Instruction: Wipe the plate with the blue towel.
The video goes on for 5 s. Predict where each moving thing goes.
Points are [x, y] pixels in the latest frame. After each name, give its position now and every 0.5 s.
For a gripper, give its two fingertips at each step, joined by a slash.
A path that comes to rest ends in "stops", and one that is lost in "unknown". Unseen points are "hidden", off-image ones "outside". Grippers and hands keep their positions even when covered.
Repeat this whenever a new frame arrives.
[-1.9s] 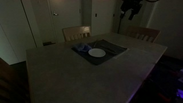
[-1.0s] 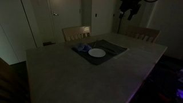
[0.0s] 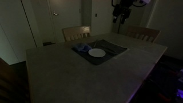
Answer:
gripper: [122, 23]/[114, 22] [117, 24]/[111, 23] [112, 25]/[105, 25] [106, 28]/[99, 28] [99, 31]/[93, 31] [94, 35]/[88, 35] [91, 38]/[85, 38] [91, 40]/[85, 42] [88, 42]/[82, 44] [87, 43]/[82, 45] [84, 43]/[83, 44]

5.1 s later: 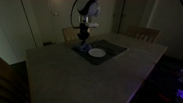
blue towel: [83, 47] [83, 47] [83, 46] [89, 45] [95, 44] [99, 44] [102, 48] [105, 52] [103, 52] [101, 52] [102, 52]
gripper: [84, 43]/[83, 44] [84, 44]/[84, 44] [83, 41]/[83, 41] [84, 36]/[84, 36] [90, 34]/[90, 34] [99, 41]/[99, 41] [105, 46]/[105, 46] [106, 50]/[106, 50] [102, 50]/[102, 50] [99, 49]/[99, 49] [100, 50]/[100, 50]

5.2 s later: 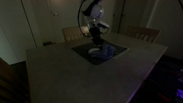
blue towel: [104, 52] [101, 51] [97, 49] [96, 50] [99, 51] [99, 50] [98, 50] [98, 52] [103, 53] [102, 52] [98, 51]
gripper: [102, 50]/[102, 50] [101, 49]/[101, 50] [97, 49]/[97, 49] [95, 50]/[95, 50] [99, 51]/[99, 51] [100, 49]/[100, 49] [97, 49]/[97, 49] [96, 51]/[96, 51] [102, 51]/[102, 51] [101, 49]/[101, 49] [96, 49]/[96, 49]

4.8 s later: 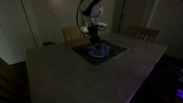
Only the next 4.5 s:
blue towel: [99, 51] [96, 51] [99, 52] [102, 51] [98, 49] [90, 48] [83, 47] [80, 47] stops
gripper: [98, 48]/[98, 49] [95, 49]/[94, 49] [97, 49]/[97, 49] [102, 48]/[102, 48] [97, 47]/[97, 47] [90, 44]/[89, 44] [82, 43]/[82, 43] [80, 44]/[79, 44] [80, 45]/[79, 45] [82, 43]/[76, 44]

